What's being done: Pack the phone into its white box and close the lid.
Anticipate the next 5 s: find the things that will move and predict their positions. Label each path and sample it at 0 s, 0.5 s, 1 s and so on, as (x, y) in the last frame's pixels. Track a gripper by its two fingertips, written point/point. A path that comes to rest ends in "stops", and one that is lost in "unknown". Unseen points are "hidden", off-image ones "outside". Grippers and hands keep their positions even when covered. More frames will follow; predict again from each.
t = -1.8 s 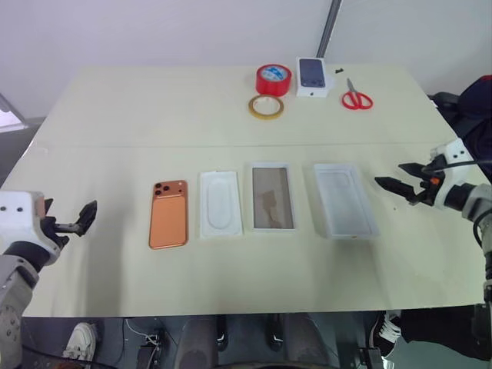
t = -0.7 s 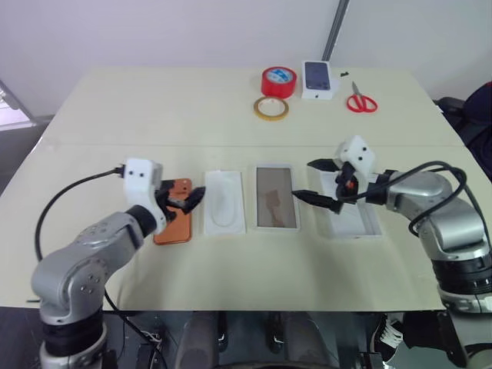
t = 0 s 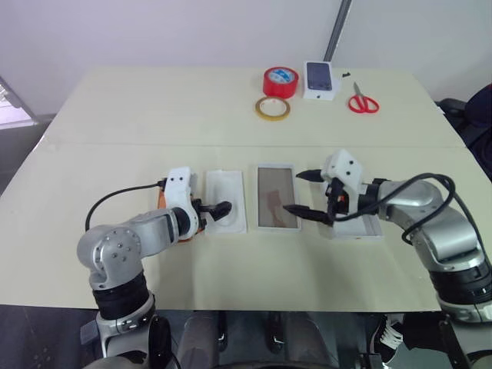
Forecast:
white molded insert tray: (225, 202) (219, 187) (211, 179) (211, 172) (235, 175) (248, 188) (252, 194) (250, 195) stops
white box base with brown interior: (277, 198) (277, 198) (270, 199) (257, 198) (251, 196) (251, 196) (251, 196) (250, 196) stops
left gripper: (231, 204)/(206, 208) (212, 188)/(207, 198) (199, 180)/(202, 192) (198, 174)/(200, 186) (222, 176)/(222, 189) (236, 187)/(235, 198) (251, 187)/(231, 196) (227, 194)/(200, 196) (192, 204)/(162, 196) (163, 210)/(132, 203) (148, 209)/(120, 217)
right gripper: (283, 207)/(295, 175) (275, 234)/(280, 208) (265, 239)/(269, 225) (250, 234)/(252, 219) (268, 209)/(275, 185) (285, 206)/(294, 183) (288, 203)/(297, 180) (273, 196)/(280, 180) (254, 189)/(257, 181) (231, 190)/(232, 187) (200, 211)/(201, 208)

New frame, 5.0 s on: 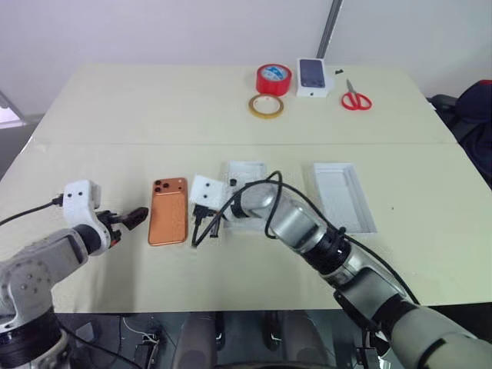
orange phone: (168, 211) (170, 211) (172, 210) (171, 209) (170, 207) (172, 204) (204, 189) (236, 186) (249, 191) (254, 193) (251, 194)
left gripper: (148, 209)/(120, 217) (168, 207)/(142, 216) (180, 205)/(158, 215) (178, 205)/(162, 214) (175, 205)/(166, 213) (172, 203)/(166, 209) (199, 188)/(195, 195) (232, 184)/(227, 191) (247, 187)/(242, 193) (254, 184)/(245, 192) (230, 180)/(218, 189)
right gripper: (200, 211)/(201, 208) (194, 212)/(194, 209) (190, 213)/(191, 210) (189, 213)/(190, 210) (189, 213)/(189, 210) (192, 202)/(193, 199) (243, 184)/(244, 182) (290, 184)/(291, 182) (301, 188)/(302, 186) (300, 188)/(301, 186) (296, 188)/(297, 186)

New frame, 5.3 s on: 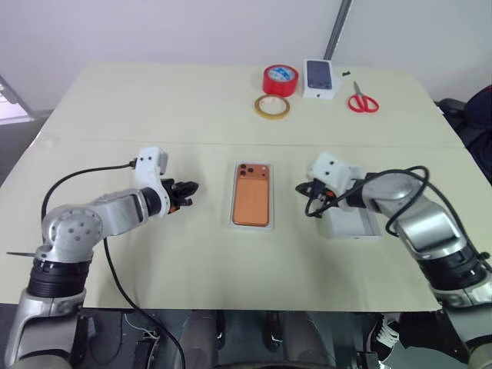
orange phone: (251, 194) (251, 194) (290, 205) (311, 212) (316, 214) (320, 216) stops
white molded insert tray: (251, 195) (251, 195) (290, 206) (312, 213) (317, 215) (321, 217) stops
white box base with brown interior: (251, 196) (251, 196) (290, 206) (312, 214) (317, 216) (321, 218) stops
white box lid with orange phone picture: (349, 201) (349, 201) (356, 204) (366, 207) (369, 207) (371, 207) (372, 206) (373, 198) (325, 195) (277, 192) (282, 196)
left gripper: (198, 185)/(194, 190) (231, 195)/(228, 198) (268, 205)/(265, 207) (279, 206)/(276, 209) (268, 201)/(266, 203) (260, 198)/(258, 201) (261, 210)/(259, 212) (265, 214)/(263, 216) (258, 204)/(256, 206) (251, 194)/(248, 197) (267, 194)/(264, 196)
right gripper: (295, 189)/(296, 187) (273, 195)/(274, 193) (310, 204)/(311, 202) (333, 210)/(335, 206) (344, 207)/(348, 201) (352, 206)/(361, 198) (347, 211)/(367, 203) (348, 207)/(354, 204) (305, 200)/(311, 201) (262, 194)/(268, 198) (276, 186)/(283, 192)

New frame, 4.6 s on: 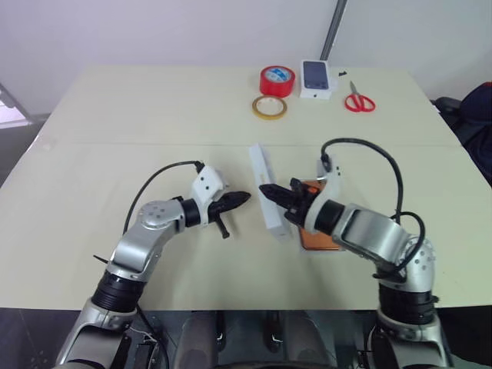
white box lid with orange phone picture: (270, 191) (286, 197) (301, 204) (304, 206) (300, 205) (301, 206) (312, 209) (324, 214) (325, 214) (326, 215) (327, 217)
left gripper: (251, 194)/(248, 197) (271, 193)/(268, 196) (291, 192)/(288, 194) (286, 194)/(283, 196) (273, 194)/(271, 197) (272, 198)/(270, 200) (287, 206)/(285, 208) (298, 212)/(296, 214) (299, 213)/(297, 215) (299, 215)/(297, 217) (299, 211)/(297, 213)
right gripper: (259, 187)/(265, 193) (280, 186)/(287, 192) (301, 185)/(309, 191) (318, 189)/(322, 192) (324, 195)/(326, 195) (329, 199)/(331, 197) (336, 202)/(337, 199) (345, 205)/(347, 203) (346, 207)/(348, 205) (347, 211)/(349, 209) (350, 211)/(351, 209)

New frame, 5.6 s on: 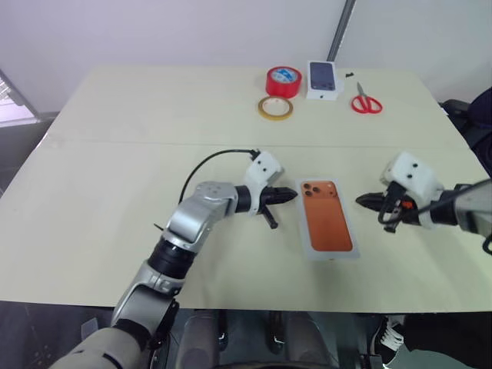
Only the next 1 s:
left gripper: (298, 193)/(295, 195) (298, 196)/(296, 199) (237, 178)/(236, 181)
right gripper: (355, 201)/(357, 199) (339, 226)/(341, 224) (346, 186)/(348, 184)

